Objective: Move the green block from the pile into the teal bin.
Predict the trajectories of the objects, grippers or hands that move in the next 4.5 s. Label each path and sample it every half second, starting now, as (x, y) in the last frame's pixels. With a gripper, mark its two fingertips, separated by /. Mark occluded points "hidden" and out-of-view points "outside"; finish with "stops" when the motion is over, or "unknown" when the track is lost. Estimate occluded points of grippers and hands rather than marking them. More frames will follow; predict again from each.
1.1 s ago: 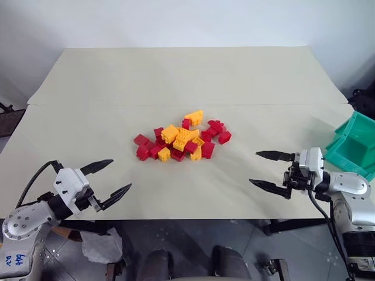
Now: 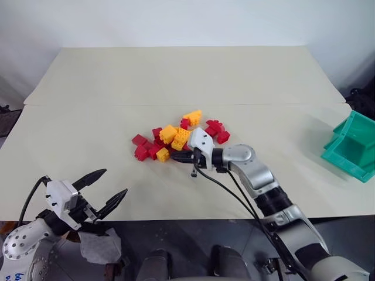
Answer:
green block: hidden hidden (160, 162) (159, 160) (160, 159) (178, 144) (196, 129) (258, 113) (369, 133) (353, 152)
large yellow block: (168, 134) (155, 142) (139, 151) (132, 159) (134, 166) (134, 167) (134, 168) (134, 169) hidden hidden
square yellow block: hidden hidden (177, 172) (177, 176) (177, 176) (178, 177) (179, 178) (180, 178) stops
small yellow block: (163, 155) (157, 157) (150, 160) (147, 161) (148, 161) (148, 162) stops
curved red block: (214, 126) (215, 122) (216, 117) (216, 115) (217, 115) (218, 115) (219, 115) (221, 115) (222, 115) (224, 115)
small red block: (141, 153) (137, 159) (132, 166) (131, 175) (132, 181) (134, 181) (135, 181) (136, 180) hidden (139, 180)
small red block: (155, 152) (154, 159) (153, 168) (153, 172) (154, 172) (153, 173) stops
sloped yellow block: (193, 118) (190, 117) (186, 116) (185, 115) (186, 115) (187, 115) (188, 115) (190, 115) stops
left gripper: (107, 170)/(128, 189) (110, 169)/(131, 188) (112, 168)/(133, 187) (113, 169)/(134, 189) (112, 172)/(132, 191) (123, 167)/(142, 188) (134, 162)/(152, 185) (152, 154)/(167, 179) (171, 148)/(182, 174) (175, 141)/(186, 169)
right gripper: (171, 155)/(171, 157) (162, 152)/(162, 154) (154, 155)/(155, 157) (160, 151)/(159, 159) (162, 141)/(158, 166) (181, 130)/(177, 152) (199, 119)/(195, 137) (262, 107)/(255, 121) (368, 129)/(364, 142) (358, 129)/(359, 150)

